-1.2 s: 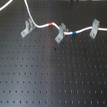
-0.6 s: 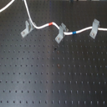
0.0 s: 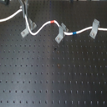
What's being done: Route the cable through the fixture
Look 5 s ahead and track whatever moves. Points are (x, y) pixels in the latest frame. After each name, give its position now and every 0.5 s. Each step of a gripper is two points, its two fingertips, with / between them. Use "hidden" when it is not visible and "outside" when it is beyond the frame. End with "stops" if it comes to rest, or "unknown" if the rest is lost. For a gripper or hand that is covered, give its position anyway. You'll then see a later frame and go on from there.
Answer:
white cable with red and blue tape: (46, 24) (47, 23) (47, 22) (47, 22) (47, 22) (47, 22) (47, 22) (47, 22) (47, 22) (47, 24) (48, 24)
robot gripper: (24, 17)/(27, 17) (25, 24)/(28, 23) (28, 22)/(30, 21) (28, 21)/(30, 20) (28, 21)/(30, 20) (28, 20)/(30, 20) (28, 20)/(30, 19) (26, 19)/(29, 19) (24, 18)/(26, 18) (21, 18)/(24, 17) (23, 20)/(25, 20)

